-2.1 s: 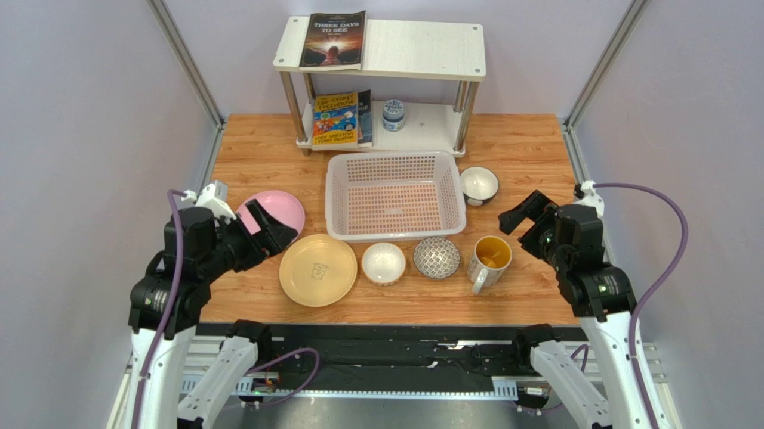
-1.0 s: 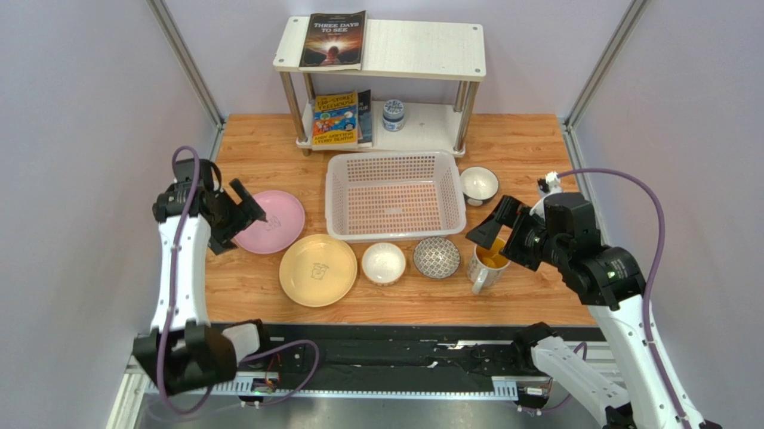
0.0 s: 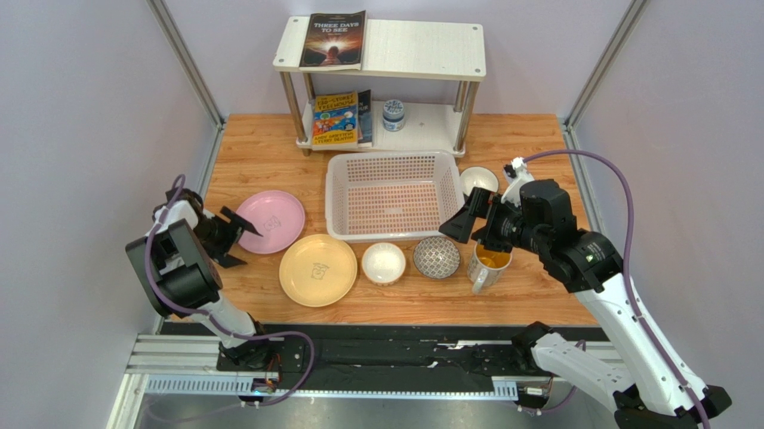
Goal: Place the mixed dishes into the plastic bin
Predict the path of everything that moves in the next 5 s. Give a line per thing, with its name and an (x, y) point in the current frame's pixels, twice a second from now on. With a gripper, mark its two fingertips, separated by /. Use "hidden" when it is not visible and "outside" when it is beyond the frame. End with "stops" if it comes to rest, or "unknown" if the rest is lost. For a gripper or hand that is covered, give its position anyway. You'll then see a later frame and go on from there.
pink plate: (269, 222) (269, 222) (270, 221) (266, 209) (258, 183) (293, 196) (310, 196) (314, 201) (340, 217) (377, 173) (380, 176)
robot's left gripper: (245, 260)/(259, 236) (248, 261)/(261, 236) (250, 252)/(253, 246) (251, 244)/(251, 244) (245, 215)/(245, 215) (280, 236)/(280, 236) (291, 229)/(291, 229) (297, 237)/(297, 237) (277, 242)/(291, 228) (269, 248)/(283, 233) (269, 250)/(283, 235)
robot's right gripper: (441, 228)/(471, 235) (441, 222)/(471, 230) (441, 214)/(471, 222) (439, 219)/(468, 227) (405, 222)/(437, 230) (364, 221)/(398, 227) (334, 224)/(369, 228) (338, 218)/(342, 219) (363, 231)/(367, 231) (395, 193)/(398, 194) (393, 196)/(396, 199)

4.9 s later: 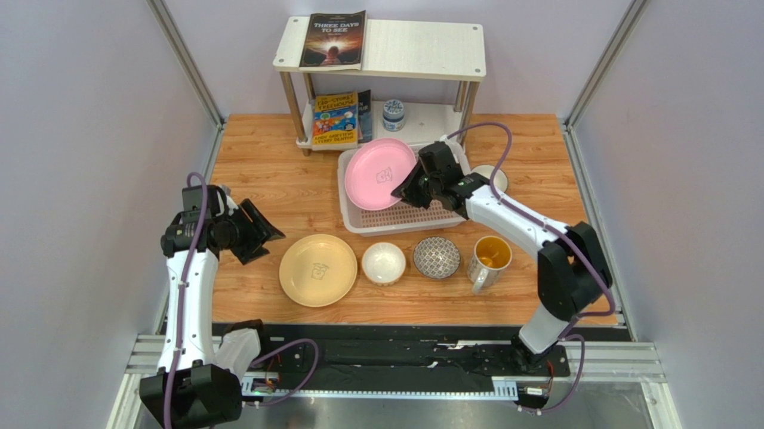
pink plate: (381, 174) (373, 185) (375, 201) (377, 204) (379, 206) (385, 210) (386, 211) (386, 211) (386, 209) (386, 209) (389, 201)
yellow plate: (318, 271) (318, 271) (318, 271) (318, 271) (318, 271) (318, 271) (318, 271) (318, 271) (318, 271) (318, 271) (318, 254)
robot's left gripper: (268, 249)/(283, 235) (268, 250)/(282, 236) (267, 250)/(282, 237) (267, 251)/(282, 238) (269, 251)/(283, 238) (263, 253)/(278, 241) (262, 257)/(278, 244) (261, 265)/(278, 253) (262, 267)/(279, 255) (268, 271)/(285, 259) (286, 273)/(289, 271)
robot's right gripper: (394, 193)/(397, 195) (383, 203)/(386, 206) (377, 205)/(394, 222) (376, 210)/(399, 225) (413, 213)/(438, 223) (420, 226)/(446, 236) (414, 184)/(437, 193) (413, 174)/(435, 181) (412, 167)/(433, 173) (404, 183)/(427, 189) (398, 199)/(420, 206)

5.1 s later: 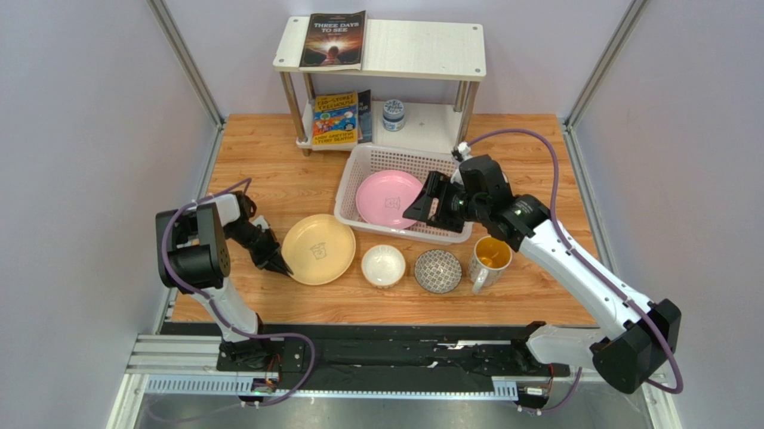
yellow plate: (318, 249) (300, 243) (277, 227) (292, 222) (297, 222) (300, 210) (371, 159) (401, 162) (391, 191) (392, 198) (392, 198)
robot's left gripper: (291, 273)/(291, 273) (270, 263)/(270, 263) (253, 252)/(253, 252) (270, 253)/(270, 253) (276, 254)/(276, 254) (273, 255)/(274, 254) (259, 255)/(269, 244) (262, 259)/(272, 249) stops
robot's right gripper: (405, 214)/(426, 221) (409, 221)/(431, 229) (368, 243)/(392, 247) (313, 247)/(339, 248) (315, 247)/(336, 250) (325, 238)/(326, 239) (395, 189)/(396, 190) (417, 195)/(418, 196) (410, 215)/(411, 216) (404, 214)/(421, 225) (370, 187)/(387, 195)

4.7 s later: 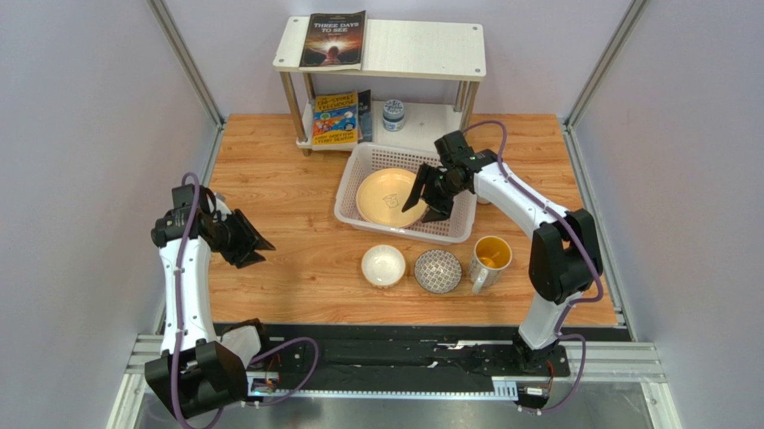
yellow plate: (392, 198) (392, 198) (383, 218) (380, 217) (380, 209) (380, 209) stops
white bowl: (383, 266) (383, 266) (383, 277) (383, 280) (383, 280) (383, 280) (383, 280) (383, 280) (378, 286) (372, 292) (367, 298)
white perforated plastic bin: (406, 193) (406, 193) (400, 209) (397, 208) (397, 201) (398, 200) stops
robot's left gripper: (265, 257)/(273, 248) (265, 258)/(274, 249) (274, 266)/(288, 254) (279, 270)/(293, 258) (276, 274)/(291, 262) (311, 286)/(327, 278) (342, 287)/(359, 281) (355, 283)/(369, 279) (363, 293)/(363, 293) (351, 300)/(351, 300) (351, 300)/(351, 300)
robot's right gripper: (403, 210)/(421, 220) (363, 214)/(380, 221) (357, 246)/(375, 251) (342, 203)/(360, 209) (351, 188)/(366, 196) (353, 182)/(369, 192) (400, 246)/(417, 253) (422, 284)/(439, 291) (410, 302)/(430, 309) (381, 317)/(404, 321) (364, 315)/(386, 319)

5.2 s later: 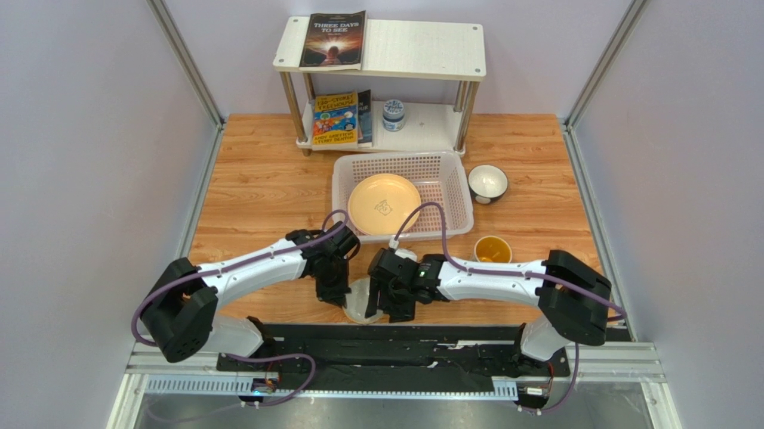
white bowl: (364, 300) (362, 304) (372, 255) (381, 214) (382, 196) (384, 203) stops
patterned bowl: hidden hidden (438, 275) (438, 275) (438, 275) (438, 275) (438, 275) (438, 275) (438, 276) (429, 282) (405, 296)
robot's left gripper: (345, 305)/(345, 305) (342, 309)/(342, 309) (311, 292)/(328, 285) (302, 294)/(319, 288) (302, 295)/(318, 289) (306, 294)/(322, 289) (323, 292)/(347, 286) (387, 283)/(410, 278) (409, 284)/(431, 282) (417, 288)/(417, 288) (381, 299)/(381, 299)
robot's right gripper: (367, 314)/(389, 319) (381, 312)/(381, 312) (392, 291)/(393, 291) (409, 170)/(409, 170) (402, 202)/(402, 202) (402, 209)/(406, 210) (399, 202)/(419, 206) (439, 228)/(460, 234) (459, 264)/(480, 272) (459, 266)/(479, 274) (451, 282)/(471, 291)

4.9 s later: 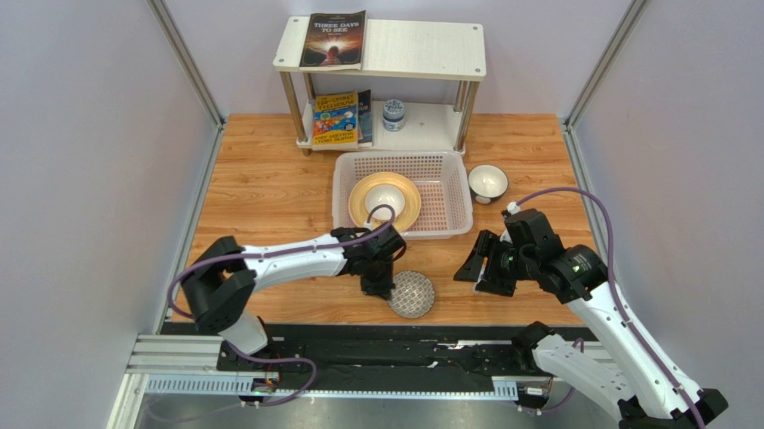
patterned bowl: (411, 294) (392, 300) (390, 302) (387, 312) (377, 254) (383, 171) (381, 185) (382, 198) stops
robot's left gripper: (391, 298)/(391, 298) (371, 303)/(371, 303) (369, 306)/(369, 306) (353, 306)/(365, 305) (308, 285)/(326, 279) (309, 288)/(326, 283) (312, 291)/(329, 286) stops
robot's right gripper: (455, 278)/(475, 287) (418, 304)/(441, 308) (400, 307)/(421, 311) (406, 318)/(406, 318) (397, 268)/(397, 268) (404, 174)/(405, 174) (402, 205)/(403, 205) (400, 205)/(402, 206) (397, 200)/(416, 204) (493, 145)/(513, 158) (496, 178)/(515, 191)

